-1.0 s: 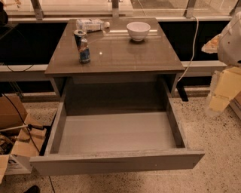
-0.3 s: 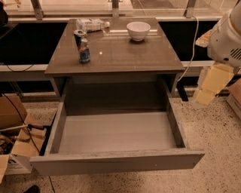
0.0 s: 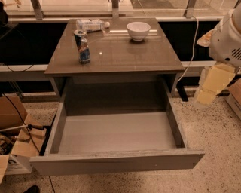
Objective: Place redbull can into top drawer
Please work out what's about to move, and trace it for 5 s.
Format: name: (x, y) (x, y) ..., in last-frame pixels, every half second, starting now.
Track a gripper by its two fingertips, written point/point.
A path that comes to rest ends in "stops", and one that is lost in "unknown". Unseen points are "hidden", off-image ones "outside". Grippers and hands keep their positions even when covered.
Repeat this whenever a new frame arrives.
robot gripper: (200, 105)/(198, 43) (175, 97)/(178, 41) (146, 86)/(151, 37) (129, 80)/(137, 38) (126, 80)/(136, 40) (107, 76)/(122, 40) (93, 66)/(110, 36) (82, 58)/(99, 33) (70, 54)/(87, 31) (65, 47)/(76, 35) (75, 43)/(82, 36)

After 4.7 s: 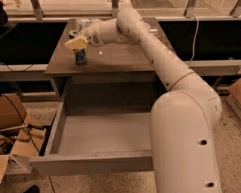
blue and silver Red Bull can: (78, 47) (90, 46) (101, 57) (112, 74) (117, 83) (118, 90) (119, 96) (127, 106) (136, 112) (141, 115) (140, 117)
robot gripper: (67, 45)/(75, 37) (79, 43)/(86, 35) (90, 54)/(97, 44) (100, 72)/(108, 60) (105, 82)/(112, 69) (107, 89)/(114, 75) (108, 96)/(116, 82) (118, 106)/(124, 93) (127, 112)/(133, 100) (132, 115)/(138, 104) (131, 116)/(137, 102)

